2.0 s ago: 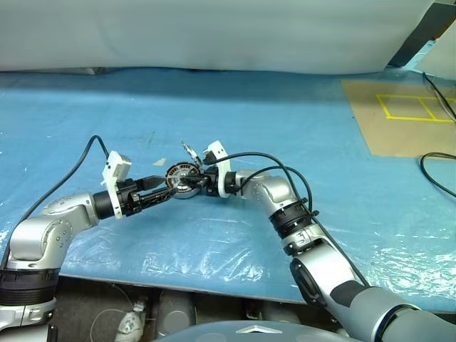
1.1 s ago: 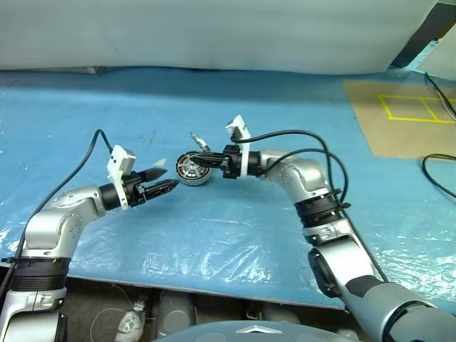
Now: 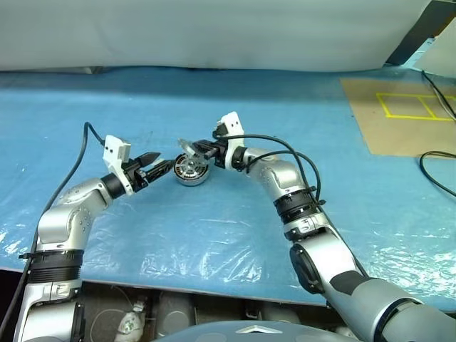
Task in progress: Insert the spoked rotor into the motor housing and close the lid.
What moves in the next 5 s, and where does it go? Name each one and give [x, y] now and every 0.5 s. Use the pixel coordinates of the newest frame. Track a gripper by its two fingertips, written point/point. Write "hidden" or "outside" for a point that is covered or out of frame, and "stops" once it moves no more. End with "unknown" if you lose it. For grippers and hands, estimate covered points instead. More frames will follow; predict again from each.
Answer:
round silver motor lid: [192, 152] [188, 165] stops
left gripper: [161, 153]/[175, 162] [157, 149]/[173, 155] [159, 148]/[175, 154] [157, 156]/[172, 167] [156, 165]/[170, 180] [158, 168]/[171, 185] [159, 168]/[173, 185] [161, 168]/[175, 185] [177, 158]/[185, 167] [178, 161]/[180, 164] [174, 163]/[176, 165]
right gripper: [192, 145]/[195, 143] [182, 161]/[185, 158] [187, 152]/[190, 150] [182, 161]/[192, 151] [177, 170]/[194, 152] [177, 171]/[193, 153] stops

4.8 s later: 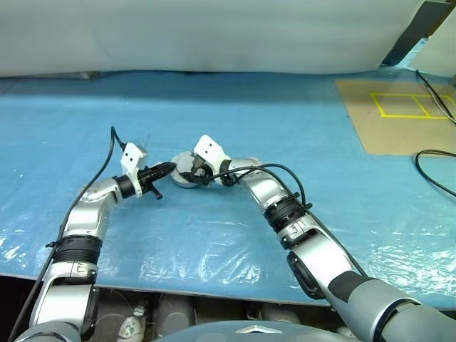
round metal motor housing: [187, 170] [187, 170] [189, 171] [190, 170] [191, 170] [192, 170] [191, 169] [190, 167] [190, 161] [190, 154] [188, 153]
round silver motor lid: [187, 167] [187, 167] [189, 168] [190, 168] [191, 167] [191, 167] [191, 166] [190, 165] [190, 160] [190, 153] [188, 153]
left gripper: [175, 163]/[177, 165] [174, 163]/[176, 165] [175, 166]/[177, 168] [176, 167]/[178, 169] [177, 167]/[179, 169] [178, 167]/[180, 169] [178, 168]/[179, 170] [178, 165]/[180, 167] [170, 159]/[171, 164] [160, 152]/[160, 161] [169, 150]/[169, 159]
right gripper: [179, 174]/[192, 155] [179, 174]/[192, 155] [180, 174]/[194, 155] [183, 172]/[198, 151] [201, 165]/[207, 163] [195, 166]/[201, 171] [200, 168]/[205, 173] [201, 169]/[205, 174] [203, 162]/[208, 168] [207, 153]/[212, 162] [207, 152]/[212, 161]

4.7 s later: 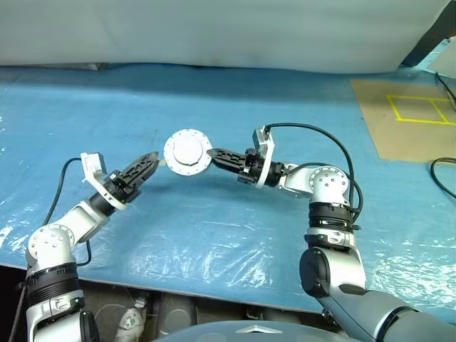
round metal motor housing: [187, 152] [188, 154] [189, 155] [176, 153] [154, 147] [132, 141] [131, 148] [129, 149] [127, 151] stops
round silver motor lid: [187, 152] [188, 153] [189, 154] [176, 152] [154, 146] [132, 140] [131, 146] [129, 147] [127, 149] [121, 151] [123, 150]
left gripper: [158, 152]/[160, 161] [176, 148]/[175, 158] [194, 145]/[190, 155] [183, 140]/[180, 151] [159, 135]/[156, 145] [134, 129]/[133, 140] [134, 135]/[133, 146] [132, 137]/[131, 148] [127, 137]/[123, 148] [106, 131]/[90, 145] [143, 108]/[121, 112]
right gripper: [207, 152]/[212, 160] [207, 153]/[212, 161] [207, 154]/[212, 162] [207, 153]/[212, 161] [207, 151]/[211, 159] [207, 149]/[211, 157] [204, 152]/[208, 160] [204, 153]/[209, 161] [204, 154]/[209, 162] [203, 155]/[208, 162] [217, 142]/[223, 148]

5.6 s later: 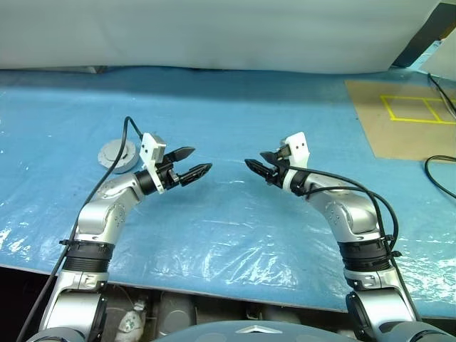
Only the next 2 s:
left gripper: [212, 165]/[195, 148] [215, 165]/[198, 149] [214, 157]/[195, 144] [211, 150]/[192, 137] [209, 152]/[190, 139]
right gripper: [244, 160]/[259, 153] [245, 153]/[262, 147] [249, 146]/[265, 143] [254, 142]/[270, 141] [256, 145]/[272, 142]

